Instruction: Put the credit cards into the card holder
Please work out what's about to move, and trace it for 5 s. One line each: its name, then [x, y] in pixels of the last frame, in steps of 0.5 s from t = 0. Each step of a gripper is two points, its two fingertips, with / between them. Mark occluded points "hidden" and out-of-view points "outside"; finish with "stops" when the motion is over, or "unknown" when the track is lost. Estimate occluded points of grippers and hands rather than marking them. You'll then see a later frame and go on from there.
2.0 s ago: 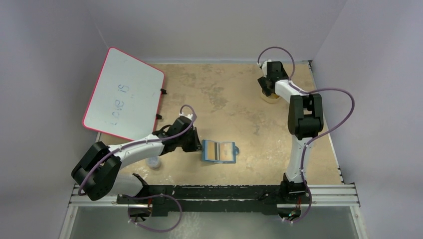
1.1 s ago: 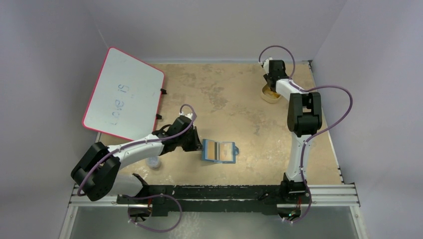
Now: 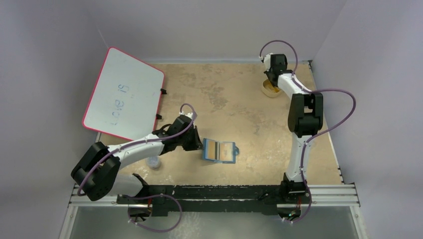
gold credit card with black stripe: hidden [276, 86] [248, 87] [225, 111] [220, 119] [220, 121] [218, 125] [216, 125] [216, 126] [216, 127] [215, 131]
robot's left gripper: [203, 147]/[203, 147] [198, 144]/[204, 143] [198, 132]/[205, 129] [203, 118]/[209, 114] [207, 114]/[211, 111] [210, 110]/[211, 110] [205, 115]/[209, 113] [206, 115]/[207, 114] [206, 115]/[207, 114] [207, 116]/[208, 115] [204, 120]/[204, 119]
robot's right gripper: [280, 82]/[280, 82] [277, 81]/[277, 81] [251, 89]/[251, 89] [226, 119]/[226, 119] [226, 122]/[226, 122] [227, 126]/[227, 126] [224, 129]/[224, 129] [222, 129]/[222, 129] [223, 130]/[223, 130] [223, 130]/[223, 130] [221, 133]/[221, 133]

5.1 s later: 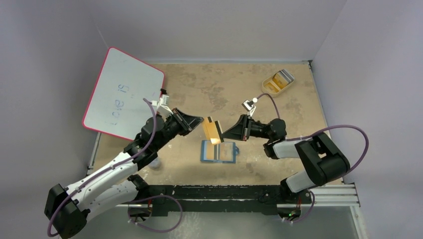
gold credit card with black stripe: [215, 132] [215, 141] [217, 142] [222, 122] [227, 131] [232, 141] [234, 141] [237, 141] [241, 145] stops
gold credit card with black stripe: [208, 128] [204, 128] [200, 142] [206, 151] [211, 152] [217, 154] [217, 151] [220, 151] [222, 152] stops
robot's left gripper: [202, 118]/[202, 118] [198, 118]/[199, 118] [195, 131]/[195, 131] [204, 142]/[205, 141] [213, 144]/[214, 144] [216, 143]/[216, 143] [215, 140]/[215, 140] [217, 141]/[218, 140] [220, 142]/[220, 142] [221, 143]/[221, 143] [223, 144]/[223, 144]
robot's right gripper: [221, 135]/[221, 135] [222, 142]/[222, 142] [222, 143]/[222, 143] [230, 124]/[230, 124] [235, 136]/[235, 136] [237, 143]/[237, 143] [237, 143]/[237, 143] [241, 143]/[241, 143] [244, 147]/[244, 147] stops

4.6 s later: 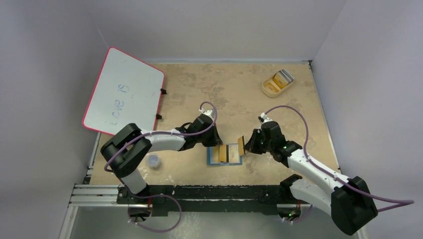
blue card holder: [225, 154] [226, 156] [226, 156] [224, 154] [221, 152] [219, 151] [219, 151] [219, 151] [219, 151] [217, 151] [213, 154]
robot's left gripper: [222, 143]/[222, 143] [222, 144]/[223, 144] [222, 144]/[222, 144] [218, 143]/[219, 142] [217, 139]/[218, 139] [213, 138]/[214, 138] [213, 139]/[213, 139] [215, 140]/[215, 140] [216, 141]/[216, 141] [216, 140]/[220, 139] [209, 143]/[217, 140]
robot's right gripper: [244, 147]/[244, 147] [244, 148]/[244, 148] [245, 150]/[245, 150] [249, 150]/[249, 150] [240, 153]/[240, 153] stops

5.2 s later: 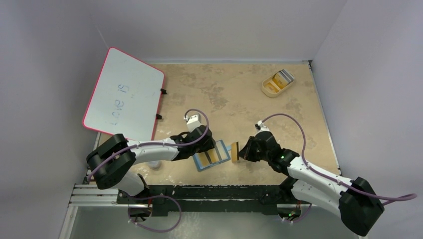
robot's left gripper: [206, 144]/[214, 142] [206, 142]/[216, 139] [203, 149]/[213, 145] [213, 151]/[221, 146] [214, 150]/[223, 144] [210, 150]/[219, 145] [215, 151]/[224, 146] [223, 152]/[232, 147] [202, 145]/[214, 139] [197, 146]/[199, 144] [198, 150]/[203, 146]
robot's right gripper: [238, 154]/[238, 154] [234, 155]/[234, 155] [231, 157]/[231, 157] [231, 158]/[231, 158] [234, 158]/[234, 158] [237, 152]/[237, 152] [237, 155]/[237, 155] [236, 155]/[236, 155] [238, 155]/[238, 155] [234, 149]/[234, 149] [230, 147]/[230, 147]

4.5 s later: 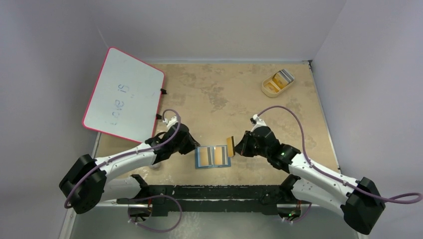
blue card holder: [213, 157] [213, 157] [213, 157] [213, 156] [229, 164] [229, 164] [230, 165] [231, 165] [232, 166] [233, 166] [235, 167]
gold credit card with black stripe: [231, 147] [229, 148] [227, 150] [230, 149] [233, 143] [236, 148] [241, 152] [245, 156] stops
gold credit card with black stripe: [219, 156] [219, 156] [219, 156] [221, 156] [235, 165] [235, 166] [235, 166] [236, 167] [237, 167] [238, 168] hidden
robot's left gripper: [197, 146]/[199, 145] [198, 150]/[204, 146] [201, 149]/[207, 145] [213, 147]/[218, 142] [218, 144]/[223, 140] [214, 152]/[221, 148] [215, 155]/[223, 152] [217, 155]/[225, 152] [219, 155]/[225, 153] [227, 156]/[231, 154] [228, 157]/[231, 155]
robot's right gripper: [234, 149]/[234, 149] [230, 147]/[230, 147] [231, 153]/[231, 153] [233, 151]/[233, 151] [235, 146]/[235, 146] [239, 151]/[239, 151] [246, 162]/[246, 162] [249, 161]/[249, 161] [250, 161]/[250, 161] [248, 159]/[248, 159] [247, 158]/[247, 158]

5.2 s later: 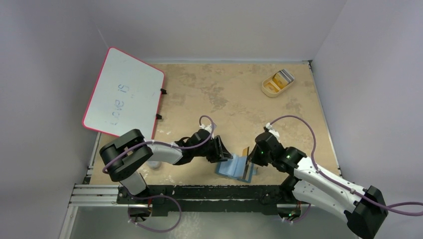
blue card holder: [235, 168] [236, 168] [236, 168] [234, 167] [232, 166] [227, 162] stops
gold credit card with black stripe: [246, 156] [248, 147] [243, 150] [239, 153] [234, 156] [226, 148] [226, 142] [230, 148] [230, 156] [226, 157] [226, 158]
robot's left gripper: [228, 159]/[232, 157] [227, 158]/[232, 157] [226, 158]/[231, 156] [214, 152]/[221, 150] [213, 160]/[220, 158] [203, 146]/[205, 146] [203, 150]/[206, 149] [210, 159]/[212, 158] stops
robot's right gripper: [247, 158]/[247, 158] [250, 149]/[250, 149] [246, 150]/[246, 150] [244, 164]/[244, 164] [237, 163]/[237, 163] [228, 151]/[228, 151] [230, 145]/[230, 145] [234, 153]/[234, 153] [234, 160]/[234, 160] [230, 161]/[230, 161] [226, 160]/[226, 160]

